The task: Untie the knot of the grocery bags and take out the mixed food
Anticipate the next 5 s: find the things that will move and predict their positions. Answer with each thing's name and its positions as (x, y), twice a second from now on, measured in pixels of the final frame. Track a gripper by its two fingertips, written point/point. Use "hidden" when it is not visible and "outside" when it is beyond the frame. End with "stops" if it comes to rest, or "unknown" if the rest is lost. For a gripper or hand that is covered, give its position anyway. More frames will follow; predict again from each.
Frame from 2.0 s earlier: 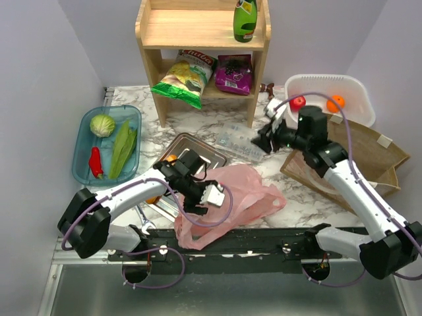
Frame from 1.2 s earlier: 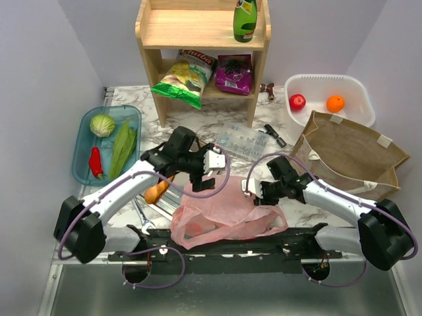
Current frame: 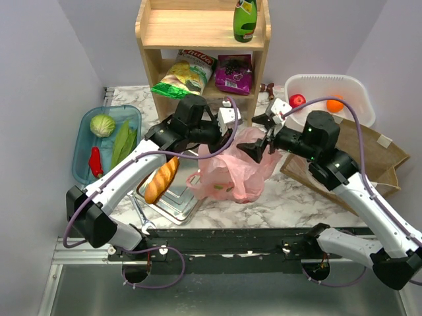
pink plastic bag: (234, 166) (231, 155) (228, 120) (230, 124) (245, 132) (239, 136) (231, 136) (238, 143) (245, 138) (311, 87) (332, 120)
robot's left gripper: (237, 146)/(237, 146) (245, 141)/(245, 141) (229, 146)/(228, 169) (210, 103)/(218, 142) (240, 139)/(243, 167) (243, 145)/(243, 146) (233, 146)/(233, 147) (237, 150)/(237, 151) (238, 126)/(239, 140) (219, 125)/(222, 151) (217, 133)/(221, 158)
robot's right gripper: (237, 144)/(251, 120) (230, 157)/(240, 136) (241, 126)/(241, 125) (246, 137)/(246, 136) (236, 140)/(236, 140) (234, 146)/(238, 133) (238, 144)/(247, 114) (234, 158)/(237, 129) (239, 140)/(239, 140) (307, 87)/(308, 86) (336, 125)/(337, 125)

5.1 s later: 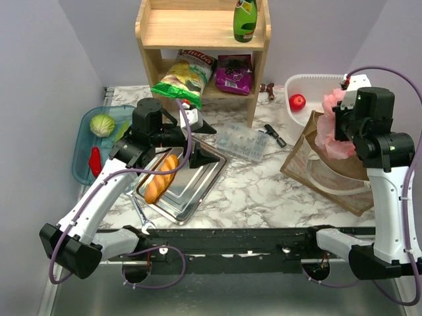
pink plastic bag: (336, 126) (338, 154) (341, 157) (343, 152) (343, 148) (342, 149) (344, 149) (348, 152) (349, 154) (346, 160) (345, 159)
robot's left gripper: (217, 133)/(221, 158) (216, 133)/(219, 160) (216, 133)/(219, 160) (219, 131)/(223, 156) (262, 114)/(262, 140) (318, 115)/(320, 124) (323, 130)/(325, 137) (317, 137)/(320, 146) (312, 126)/(316, 145) (270, 104)/(275, 128) (211, 93)/(223, 114)
robot's right gripper: (340, 125)/(341, 125) (333, 164)/(335, 163) (319, 159)/(343, 153) (322, 154)/(345, 145) (317, 154)/(339, 144) (317, 157)/(340, 145) (321, 142)/(346, 131) (331, 133)/(357, 122) (330, 166)/(337, 164) (319, 158)/(330, 155) (322, 109)/(349, 99)

